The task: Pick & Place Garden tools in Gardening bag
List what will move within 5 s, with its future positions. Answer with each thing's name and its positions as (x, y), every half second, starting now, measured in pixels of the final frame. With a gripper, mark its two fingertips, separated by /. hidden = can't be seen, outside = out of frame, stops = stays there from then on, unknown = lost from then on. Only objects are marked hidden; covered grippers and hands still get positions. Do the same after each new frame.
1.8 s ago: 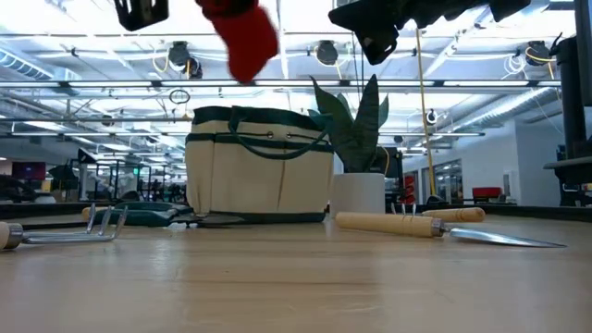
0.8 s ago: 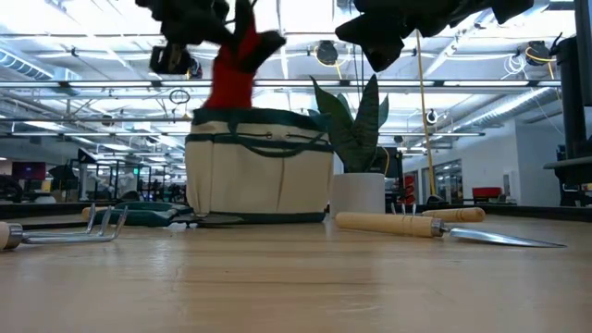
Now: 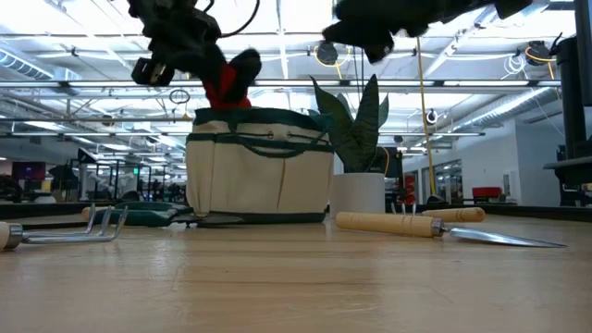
red and black gardening glove: (229, 94) (233, 88) (223, 90) (224, 91) (236, 94) (246, 100) (252, 108) (258, 117) (260, 120) (256, 117) (254, 117)
beige and green gardening bag: (259, 166) (259, 166) (259, 166) (261, 167) (274, 168) (283, 169) stops
robot's left gripper: (207, 77)/(209, 75) (213, 70)/(214, 68) (199, 79)/(200, 76) (202, 81)/(204, 77) (204, 84)/(206, 80) (237, 79)/(239, 75) (242, 99)/(244, 97) (218, 131)/(221, 128) (239, 119)/(241, 115) (232, 124)/(235, 116) (225, 119)/(230, 112)
robot's right gripper: (329, 12)/(321, 31) (291, 67)/(296, 75) (267, 103)/(272, 107) (273, 131)/(276, 132) (294, 136)/(296, 136) (289, 130)/(292, 130) (290, 131)/(292, 131) (290, 131)/(292, 131) (289, 131)/(294, 132) (287, 122)/(292, 122) (281, 75)/(283, 77)

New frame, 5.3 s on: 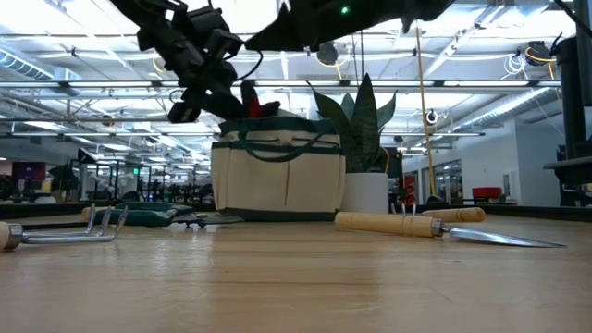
red and black gardening glove: (254, 118) (254, 126) (253, 127) (245, 130) (247, 133) (249, 136) stops
robot's left gripper: (231, 119)/(236, 112) (243, 109)/(248, 100) (239, 88)/(242, 78) (243, 75)/(242, 70) (256, 80)/(255, 77) (201, 95)/(197, 88) (156, 95)/(147, 87) (181, 111)/(163, 96) (174, 174)/(157, 167) (182, 185)/(166, 180) (168, 228)/(154, 229)
robot's right gripper: (247, 50)/(253, 50) (256, 107)/(260, 106) (264, 123)/(267, 122) (257, 112)/(261, 111) (271, 91)/(275, 93) (283, 90)/(284, 95) (289, 90)/(287, 96) (303, 111)/(299, 114) stops

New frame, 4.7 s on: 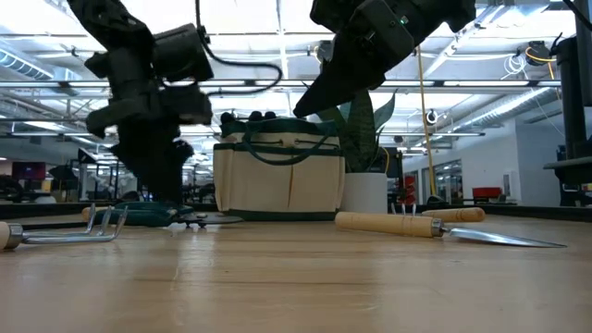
green-handled pruning shears: (174, 216) (179, 205) (185, 163) (205, 87) (248, 27) (301, 20) (293, 81) (289, 86) (283, 99) (277, 119) (278, 114)
robot's left gripper: (176, 204)/(159, 201) (166, 224)/(161, 225) (176, 178)/(174, 177) (193, 112)/(192, 109) (242, 31)/(243, 29) (293, 33)/(296, 33) (273, 89)/(275, 90) (276, 124)/(276, 126) (292, 89)/(293, 90) (269, 141)/(270, 144) (261, 135)/(259, 137)
robot's right gripper: (301, 109)/(299, 114) (299, 121)/(297, 119) (297, 161)/(290, 152) (289, 120)/(289, 112) (290, 125)/(291, 121) (300, 137)/(300, 137) (302, 138)/(302, 138) (298, 134)/(298, 134) (291, 128)/(291, 128) stops

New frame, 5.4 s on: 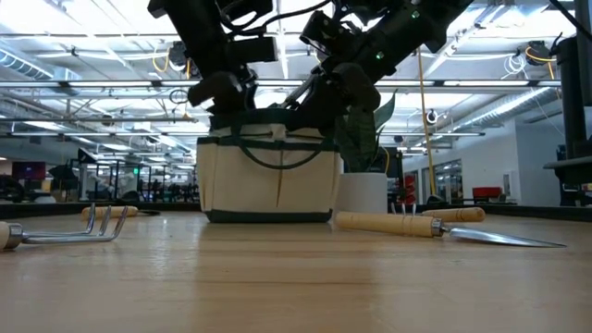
green-handled pruning shears: (279, 109) (279, 110) (276, 112) (276, 111) (276, 111) (276, 111) (273, 111) (269, 110) (262, 124) hidden hidden
robot's left gripper: (260, 133)/(256, 140) (274, 116)/(268, 116) (271, 115)/(270, 114) (262, 117)/(261, 116) (248, 92)/(248, 92) (272, 87)/(270, 85) (276, 123)/(265, 119) (271, 120)/(269, 119) (267, 125)/(267, 123) (269, 124)/(264, 117) (248, 95)/(241, 82)
robot's right gripper: (290, 127)/(290, 127) (290, 127)/(290, 127) (293, 130)/(293, 130) (293, 130)/(293, 130) (292, 129)/(292, 129) (292, 128)/(292, 128) (291, 127)/(291, 127) (292, 129)/(292, 129) (285, 116)/(285, 116) (278, 107)/(278, 107) (288, 120)/(288, 120)

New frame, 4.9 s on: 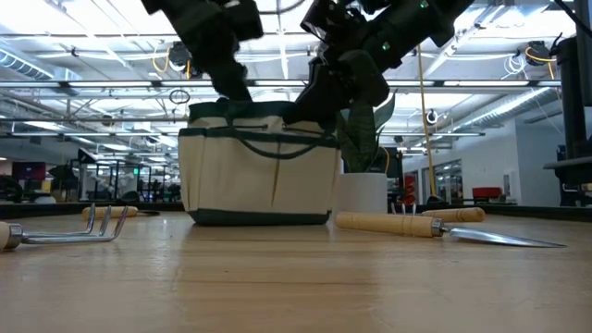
wooden-handled trowel: (120, 213) (120, 213) (120, 213) (119, 213) (119, 213) (135, 172) (191, 78) (246, 47) (268, 94) hidden hidden
robot's left gripper: (255, 110)/(249, 99) (182, 98)/(184, 90) (125, 182)/(138, 185) (126, 209)/(136, 209) (117, 220)/(124, 220) (130, 196)/(134, 196) (192, 53)/(192, 47) (261, 56)/(263, 54) (262, 110)/(264, 110) (251, 120)/(253, 121) (253, 101)/(253, 95)

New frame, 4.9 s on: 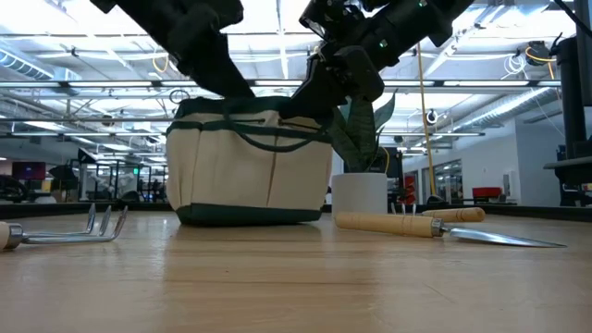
wooden-handled trowel: hidden hidden hidden hidden hidden (233, 65) (240, 78) (248, 96) hidden hidden hidden
robot's left gripper: (252, 104)/(254, 100) (270, 89)/(269, 79) (266, 120)/(261, 105) (265, 138)/(264, 134) (242, 122)/(240, 119) (239, 76)/(237, 74) (192, 72)/(188, 68) (214, 97)/(208, 97) (239, 99)/(233, 98) (224, 94)/(203, 88) (188, 51)/(173, 42)

